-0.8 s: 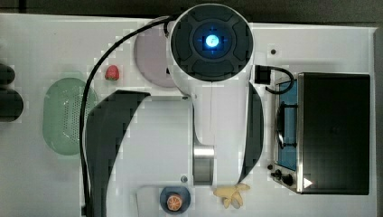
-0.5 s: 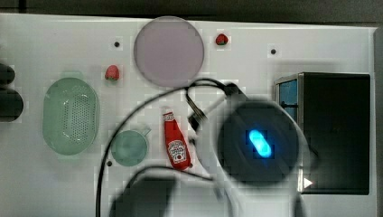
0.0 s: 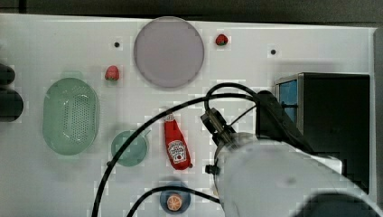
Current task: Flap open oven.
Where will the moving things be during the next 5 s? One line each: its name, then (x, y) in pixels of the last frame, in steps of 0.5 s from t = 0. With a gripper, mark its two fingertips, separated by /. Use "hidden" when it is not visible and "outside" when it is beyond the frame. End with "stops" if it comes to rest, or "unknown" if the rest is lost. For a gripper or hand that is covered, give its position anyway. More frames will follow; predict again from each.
blue oven door with black handle: (287, 125) (287, 125) (287, 125) (287, 125) (287, 125) (287, 125) (287, 125) (283, 124) (277, 124) (264, 123) (258, 123)
gripper: (243, 163)/(217, 127) (225, 152)/(215, 138) (242, 158)/(231, 148) (287, 150)/(274, 146) (312, 142)/(300, 139) (302, 135)/(292, 134) (298, 133)/(288, 132) (295, 132)/(285, 131) (278, 128)/(268, 128) (253, 127)/(245, 127) (236, 129)/(229, 130)

